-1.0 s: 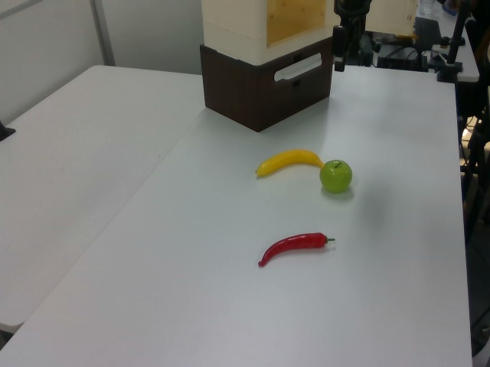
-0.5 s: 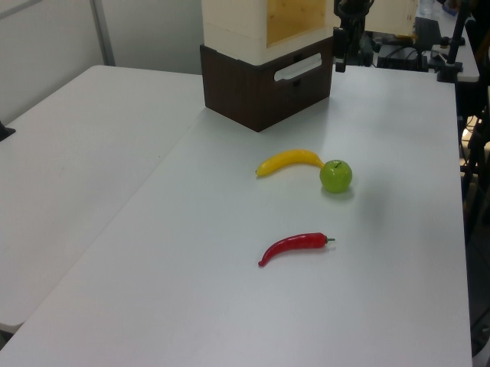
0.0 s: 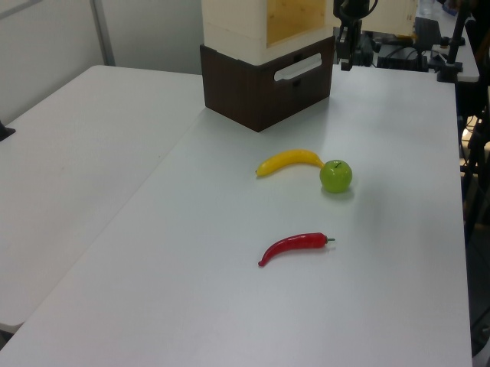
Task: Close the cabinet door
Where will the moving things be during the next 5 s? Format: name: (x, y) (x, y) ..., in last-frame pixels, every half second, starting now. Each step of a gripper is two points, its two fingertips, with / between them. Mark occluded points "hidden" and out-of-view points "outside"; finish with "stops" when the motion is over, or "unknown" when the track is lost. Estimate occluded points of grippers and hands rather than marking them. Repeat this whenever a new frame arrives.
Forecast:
cream wooden cabinet door: (371, 15) (371, 15) (371, 15) (371, 15) (371, 15) (371, 15) (371, 15) (365, 17) (341, 19) (312, 19) (301, 18)
gripper: (348, 70)/(346, 72) (349, 62)/(349, 62) (360, 16)/(360, 16) outside outside outside outside outside (352, 1)/(352, 1) outside outside

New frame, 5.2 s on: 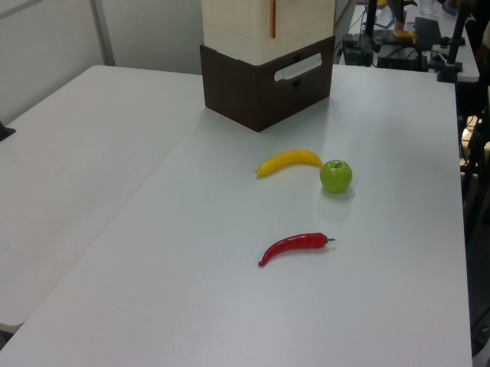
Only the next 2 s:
gripper: outside (307, 31)/(307, 31) (323, 65)/(323, 66) (337, 71)/(333, 77) (350, 52)/(339, 66)

